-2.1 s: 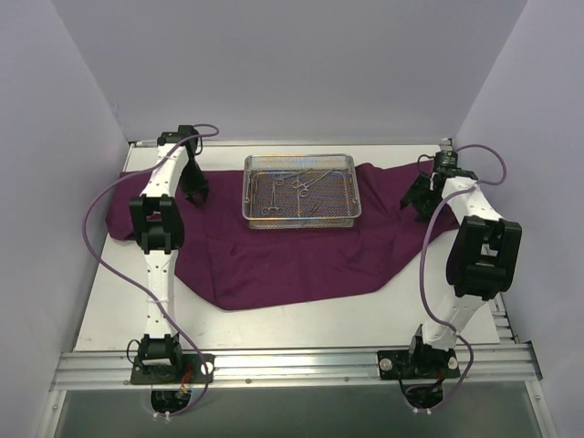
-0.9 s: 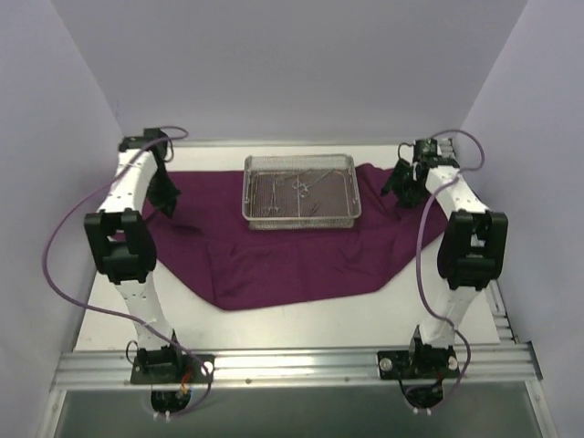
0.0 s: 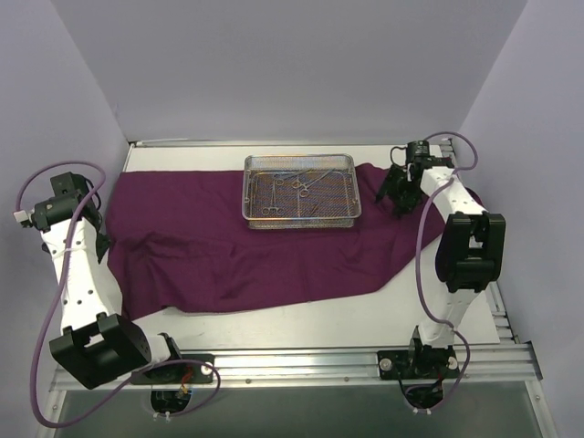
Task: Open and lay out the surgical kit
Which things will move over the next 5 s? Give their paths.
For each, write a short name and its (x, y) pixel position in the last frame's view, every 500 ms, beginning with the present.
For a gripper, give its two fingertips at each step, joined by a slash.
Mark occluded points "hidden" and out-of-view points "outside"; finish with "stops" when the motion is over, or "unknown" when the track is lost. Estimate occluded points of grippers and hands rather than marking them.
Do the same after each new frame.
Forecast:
purple cloth wrap: (282, 234) (282, 234) (282, 234) (282, 234) (282, 234) (286, 234) (293, 236) (297, 237) (297, 237) (297, 237) (295, 232)
robot's left gripper: (88, 275)/(97, 264) (130, 252)/(139, 245) (147, 242)/(154, 236) (149, 240)/(156, 235) (149, 239)/(156, 235) (153, 242)/(160, 238) (154, 241)/(160, 237) (168, 222)/(168, 222) (187, 212)/(187, 212) (188, 213)/(188, 213) (186, 204)/(186, 204)
robot's right gripper: (379, 202)/(392, 209) (404, 183)/(417, 191) (400, 180)/(410, 186) (404, 187)/(413, 192) (410, 192)/(410, 192) (473, 227)/(473, 227) (487, 262)/(500, 276) (407, 170)/(413, 174) (373, 185)/(373, 185) (372, 187)/(372, 187) (362, 178)/(362, 178)

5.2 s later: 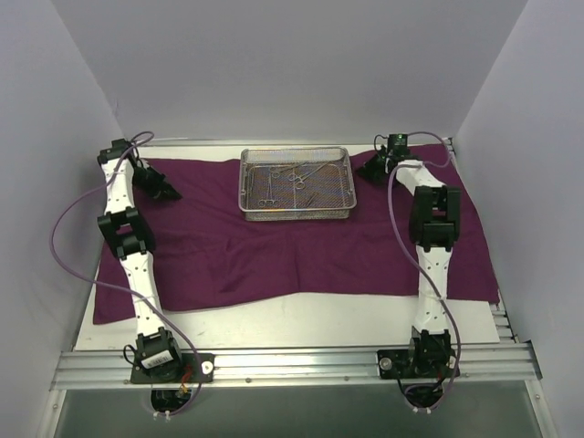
purple cloth wrap: (294, 230) (294, 230) (294, 230) (294, 230) (294, 232) (295, 241) (294, 244) stops
robot's left gripper: (182, 198)/(182, 198) (165, 195)/(166, 194) (161, 210)/(166, 206) (176, 243)/(176, 243) (188, 279)/(188, 279) (174, 257)/(174, 257) (170, 234)/(170, 234) (191, 209)/(191, 209) (194, 203)/(194, 203) (190, 195)/(190, 195) (192, 198)/(192, 198)
robot's right gripper: (357, 172)/(357, 172) (364, 168)/(368, 173) (354, 185)/(358, 186) (321, 254)/(321, 254) (314, 262)/(314, 262) (333, 298)/(333, 298) (333, 216)/(333, 216) (397, 196)/(397, 196) (414, 220)/(414, 220) (406, 175)/(406, 175) (410, 177)/(410, 177)

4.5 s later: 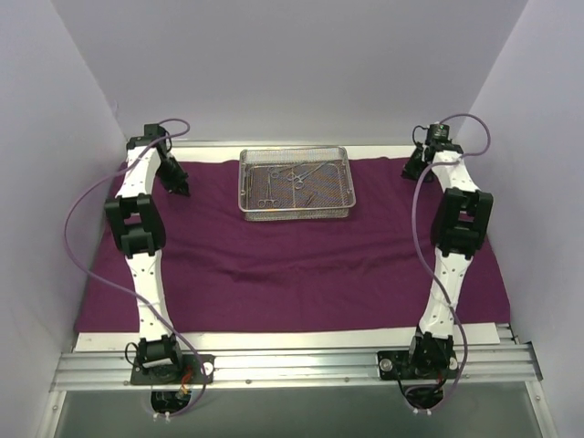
robot's left gripper: (189, 195)/(189, 195) (192, 198)/(192, 198) (190, 194)/(190, 194) (181, 181)/(181, 181) (229, 184)/(229, 184) (238, 186)/(238, 186) (232, 180)/(232, 180) (198, 166)/(200, 163) (219, 195)/(224, 192) (211, 203)/(215, 200) (207, 207)/(212, 204)
robot's right gripper: (404, 173)/(404, 173) (412, 177)/(412, 177) (418, 171)/(418, 171) (405, 168)/(409, 171) (363, 175)/(363, 175) (372, 179)/(372, 179) (391, 170)/(391, 170) (387, 169)/(393, 174) (371, 165)/(372, 166) (357, 172)/(357, 172) (374, 167)/(374, 167)

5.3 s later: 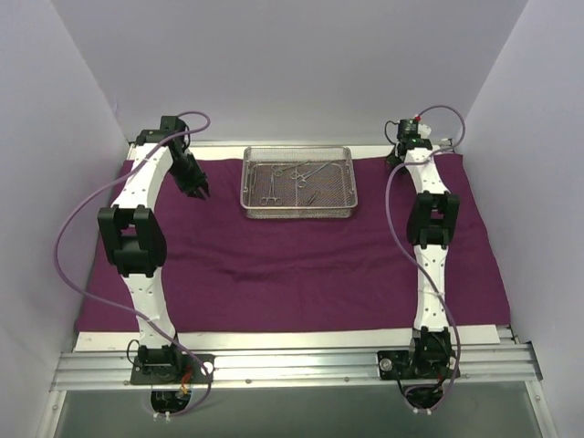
robot's left gripper: (205, 199)/(210, 196) (205, 196)/(211, 193) (205, 220)/(213, 216) (206, 230)/(214, 225) (199, 224)/(209, 218) (197, 234)/(207, 228) (198, 234)/(208, 228) (192, 233)/(202, 226) (184, 230)/(194, 223) (176, 229)/(186, 222) (177, 233)/(186, 226)
robot's right gripper: (394, 165)/(394, 165) (392, 162)/(395, 163) (399, 188)/(405, 192) (402, 220)/(402, 220) (414, 230)/(414, 230) (403, 235)/(403, 235) (398, 274)/(398, 274) (406, 287)/(406, 287) (357, 240)/(357, 240) (280, 255)/(280, 255) (271, 267)/(271, 267)

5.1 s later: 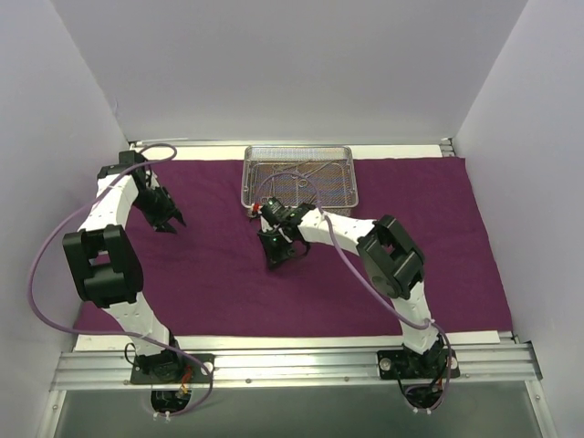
wire mesh instrument tray: (299, 182) (299, 182) (299, 182) (299, 182) (299, 182) (298, 181) (295, 181) (321, 182) (355, 216) (367, 234) (372, 247)
small metal tweezers: (311, 199) hidden (311, 199) (311, 199) (311, 199) (310, 199) (308, 198) (331, 202) (360, 237) (367, 251) (364, 265)
robot's left gripper: (177, 233)/(186, 226) (175, 226)/(186, 218) (202, 200)/(215, 196) (215, 189)/(233, 183) (225, 181)/(243, 175) (237, 192)/(252, 188) (241, 188)/(248, 186) (250, 173)/(257, 172) (302, 193)/(309, 194) (315, 211)/(322, 212) (311, 227)/(324, 229)
robot's right gripper: (271, 268)/(271, 268) (293, 206)/(305, 205) (303, 161)/(321, 164) (345, 177)/(368, 179) (345, 169)/(366, 170) (341, 174)/(353, 176) (344, 178)/(346, 179) (363, 189)/(366, 190) (417, 239)/(419, 240) (425, 261)/(427, 262) (419, 259)/(434, 270)

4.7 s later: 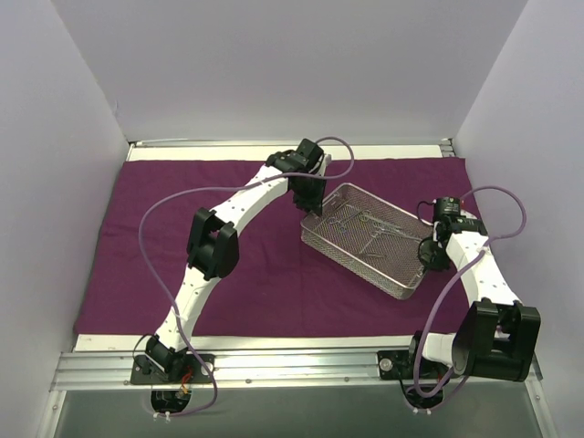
small metal tweezers: (369, 255) (364, 265) (364, 265) (364, 265) (364, 264) (366, 254) (354, 228) (339, 202) (332, 205) hidden hidden
robot's left gripper: (316, 213)/(322, 214) (304, 227)/(326, 231) (264, 178)/(288, 180) (248, 197)/(270, 199) (240, 194)/(262, 197) (242, 194)/(261, 197) (265, 191)/(282, 192) (306, 204)/(321, 210) (308, 200)/(318, 205) (311, 211)/(324, 220) (310, 214)/(314, 217)
robot's right gripper: (426, 263)/(429, 265) (420, 233)/(437, 245) (374, 228)/(387, 236) (373, 249)/(379, 259) (368, 257)/(372, 265) (369, 263)/(370, 265) (367, 202)/(367, 202) (339, 205)/(339, 205) (332, 209)/(332, 209) (325, 212)/(325, 212) (318, 214)/(319, 214)

